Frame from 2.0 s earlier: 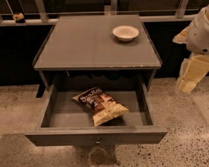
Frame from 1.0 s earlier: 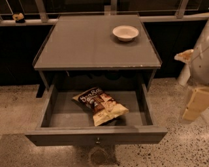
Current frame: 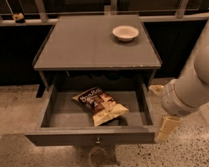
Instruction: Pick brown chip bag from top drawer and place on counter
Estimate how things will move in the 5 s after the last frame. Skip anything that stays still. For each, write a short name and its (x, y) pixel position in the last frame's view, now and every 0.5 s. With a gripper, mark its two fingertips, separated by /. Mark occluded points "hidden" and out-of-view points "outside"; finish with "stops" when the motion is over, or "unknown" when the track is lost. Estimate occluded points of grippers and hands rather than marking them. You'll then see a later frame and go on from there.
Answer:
robot gripper: (158, 141)/(150, 87) (146, 135)/(140, 86) (136, 129)/(131, 83) (128, 124)/(124, 80) (125, 121)/(119, 79) (123, 120)/(117, 79) (117, 118)/(110, 79) (112, 120)/(107, 81) (108, 122)/(108, 85) (106, 123)/(109, 88) (103, 124)/(109, 90)

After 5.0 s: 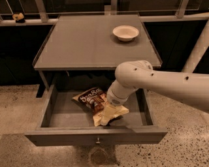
robot gripper: (103, 124)/(109, 90) (101, 126)/(108, 92) (101, 127)/(107, 93) (101, 127)/(107, 93) (97, 124)/(105, 90) (97, 125)/(104, 92) (98, 129)/(105, 96) (98, 126)/(104, 99) (98, 123)/(104, 103) (98, 121)/(104, 105) (99, 119)/(103, 107)

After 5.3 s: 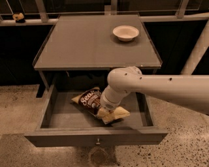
brown chip bag: (101, 106) (101, 101) (102, 96) (104, 91) (107, 84) (109, 78) (108, 73) (106, 66) (100, 56) (97, 50) (101, 50)
robot gripper: (99, 118)/(103, 108) (101, 112)/(104, 104) (103, 106)/(106, 99) (105, 100)/(108, 93) (107, 94)/(111, 87) (109, 88)/(113, 81) (108, 82)/(112, 76) (106, 75)/(110, 69) (100, 64)/(104, 58) (96, 57)/(100, 52) (100, 56)/(104, 51)

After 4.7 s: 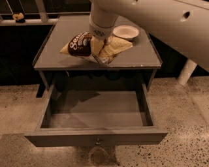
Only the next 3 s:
brown chip bag: (96, 48) (104, 51) (111, 53) (113, 53) stops
robot gripper: (95, 55)/(99, 50) (103, 57)/(107, 52) (112, 59)/(115, 53) (115, 60)/(118, 54) stops

